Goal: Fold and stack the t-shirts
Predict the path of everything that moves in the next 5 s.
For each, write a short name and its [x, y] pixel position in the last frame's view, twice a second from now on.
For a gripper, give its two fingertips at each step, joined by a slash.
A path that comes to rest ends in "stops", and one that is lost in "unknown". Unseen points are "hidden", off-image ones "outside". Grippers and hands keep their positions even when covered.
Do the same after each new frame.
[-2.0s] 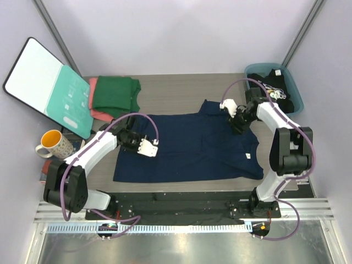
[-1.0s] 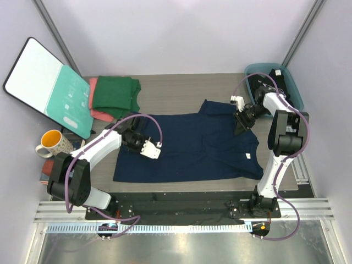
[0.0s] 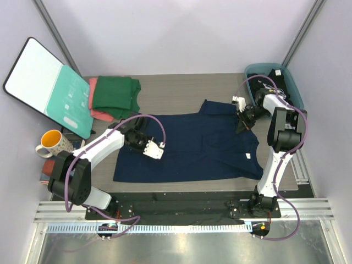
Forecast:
robot's left gripper: [145, 143]/[142, 149] [145, 143]/[142, 149] [146, 143]/[143, 149] [146, 143]/[144, 149] [146, 143]/[144, 149] [146, 143]/[144, 149] [147, 143]/[145, 149] [148, 143]/[145, 149] [146, 152]/[144, 156] [143, 158]/[143, 158] [144, 157]/[143, 158]
robot's right gripper: [236, 132]/[236, 132] [239, 125]/[239, 125] [238, 129]/[240, 127] [234, 134]/[236, 133] [234, 134]/[234, 134] [233, 133]/[233, 133] [236, 126]/[236, 126] [234, 122]/[234, 122] [234, 120]/[234, 120] [233, 118]/[233, 118] [233, 115]/[234, 115]

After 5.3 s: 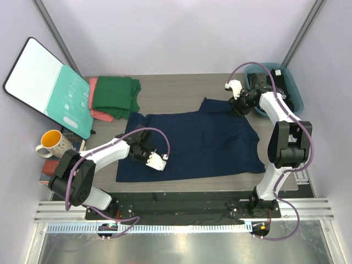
robot's right gripper: [233, 116]/[236, 112] [209, 126]/[210, 123] [205, 136]/[207, 133] [202, 135]/[204, 132] [201, 136]/[201, 136] [200, 128]/[200, 128] [203, 136]/[204, 133] [204, 136]/[204, 136] [202, 138]/[205, 133] [204, 135]/[204, 135] [203, 131]/[203, 131]

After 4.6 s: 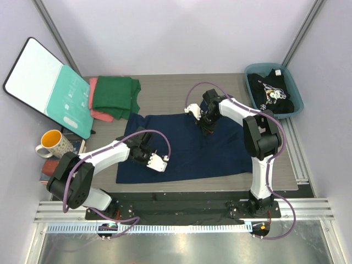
robot's left gripper: [145, 156]/[144, 159] [145, 156]/[144, 159] [146, 156]/[144, 159] [146, 156]/[144, 159] [145, 156]/[144, 159] [145, 157]/[144, 159] [144, 155]/[143, 157] [143, 153]/[141, 159] [148, 128]/[146, 140] [135, 99]/[140, 108] [135, 111]/[136, 118]
robot's right gripper: [204, 135]/[204, 135] [203, 130]/[203, 130] [200, 130]/[200, 130] [202, 131]/[205, 124] [226, 141]/[226, 141] [239, 157]/[239, 157] [242, 158]/[242, 158] [239, 156]/[244, 150] [227, 118]/[234, 113] [223, 99]/[232, 95] [224, 101]/[232, 97]

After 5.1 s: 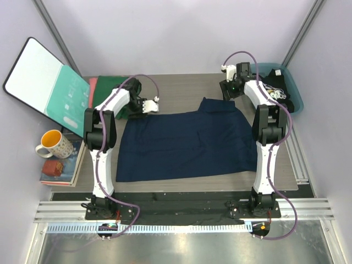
robot's left gripper: [135, 112]/[135, 120] [134, 110]/[134, 117] [133, 112]/[132, 117] [132, 113]/[132, 116] [132, 113]/[132, 116] [132, 114]/[132, 115] [133, 114]/[133, 114] [131, 112]/[131, 112] [129, 115]/[129, 115] [127, 114]/[127, 114] [125, 128]/[125, 128]
robot's right gripper: [224, 99]/[233, 96] [226, 97]/[234, 93] [225, 99]/[233, 95] [226, 101]/[234, 98] [230, 106]/[238, 104] [233, 106]/[233, 106] [230, 93]/[230, 93] [229, 89]/[229, 89] [230, 85]/[230, 85] [231, 88]/[231, 88] [227, 109]/[227, 109]

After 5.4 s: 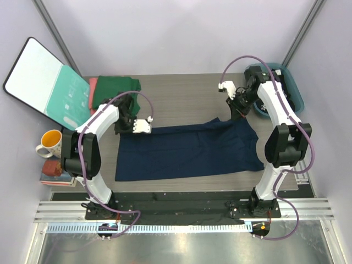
robot's left gripper: [123, 134]/[123, 134] [123, 137]/[123, 137] [121, 137]/[121, 137] [122, 143]/[122, 143] [122, 146]/[122, 146] [120, 152]/[120, 153] [118, 154]/[116, 159] [124, 135]/[124, 139] [125, 137]/[124, 141] [125, 141]/[125, 145] [125, 137]/[125, 137]
robot's right gripper: [232, 120]/[232, 120] [240, 131]/[240, 131] [246, 134]/[246, 134] [248, 140]/[248, 140] [244, 151]/[244, 151] [245, 156]/[245, 156] [248, 162]/[247, 156] [228, 143]/[228, 139] [221, 145]/[221, 141] stops

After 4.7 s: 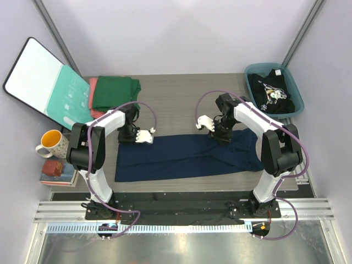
navy blue t-shirt: [189, 156] [189, 156] [189, 156] [189, 156] [190, 157] [190, 157] [190, 156] [189, 146] [182, 133] [176, 131] [174, 130]
robot's left gripper: [125, 144]/[125, 144] [126, 133]/[126, 133] [126, 138]/[126, 138] [126, 138]/[126, 138] [126, 139]/[126, 139] [126, 141]/[125, 142] [127, 141]/[127, 142] [127, 143]/[126, 143] [128, 139]/[127, 145] [130, 137]/[130, 141] [129, 129]/[130, 133]
robot's right gripper: [220, 146]/[220, 141] [219, 148]/[219, 143] [218, 147]/[218, 147] [216, 151]/[216, 151] [212, 169]/[212, 168] [223, 165]/[222, 160] [238, 143]/[238, 143] [234, 124]/[234, 124] [222, 100]/[222, 100] [204, 89]/[204, 89] [202, 84]/[207, 79]

